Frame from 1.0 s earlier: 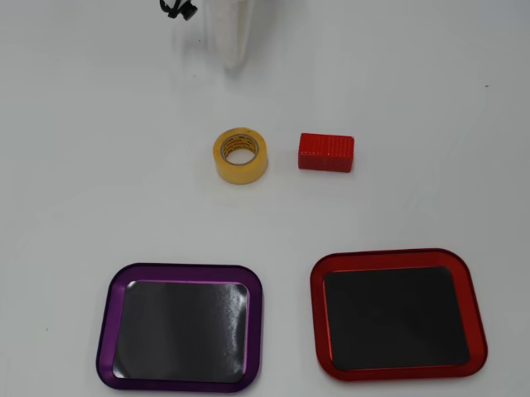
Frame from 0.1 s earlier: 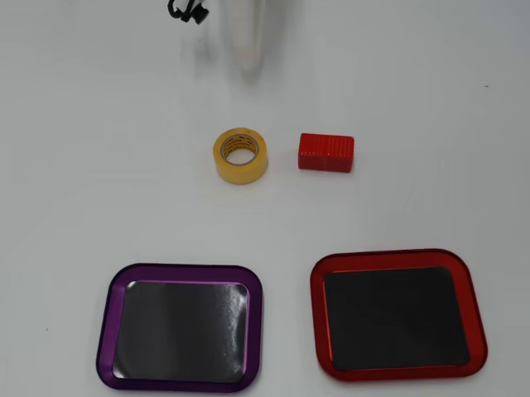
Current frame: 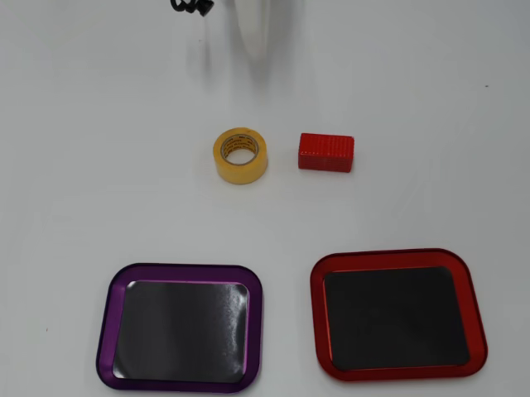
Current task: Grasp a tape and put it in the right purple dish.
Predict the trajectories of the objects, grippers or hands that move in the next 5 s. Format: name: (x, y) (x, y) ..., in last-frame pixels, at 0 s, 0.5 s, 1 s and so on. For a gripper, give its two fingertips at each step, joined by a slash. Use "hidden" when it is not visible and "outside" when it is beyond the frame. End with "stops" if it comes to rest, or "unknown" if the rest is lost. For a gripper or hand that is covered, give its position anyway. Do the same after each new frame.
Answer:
yellow tape roll: (240, 156) (240, 156) (238, 158) (237, 160) (237, 160) (237, 159) (241, 150) (234, 160) (203, 227) (176, 300) (178, 316)
white robot gripper: (255, 60)/(259, 59) (257, 90)/(260, 89) (255, 130)/(257, 130) (247, 135)/(252, 128) (222, 149)/(235, 128) (229, 148)/(237, 136) (238, 145)/(242, 135) (235, 158)/(238, 148) (204, 224)/(209, 212) (179, 252)/(190, 238) (182, 155)/(206, 141)

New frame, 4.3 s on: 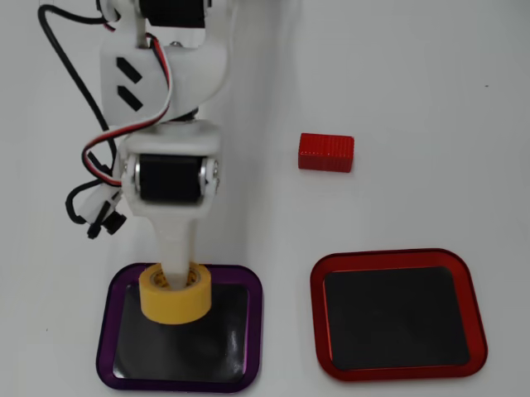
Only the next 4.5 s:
yellow tape roll: (176, 293) (177, 310) (179, 326) (181, 340) stops
white robot gripper: (177, 290)/(184, 277) (181, 194)/(200, 180) (184, 97)/(215, 82) (193, 21)/(228, 7) (219, 25)/(228, 22) (227, 41)/(234, 38) (235, 57)/(240, 55) (238, 64)/(243, 62) stops

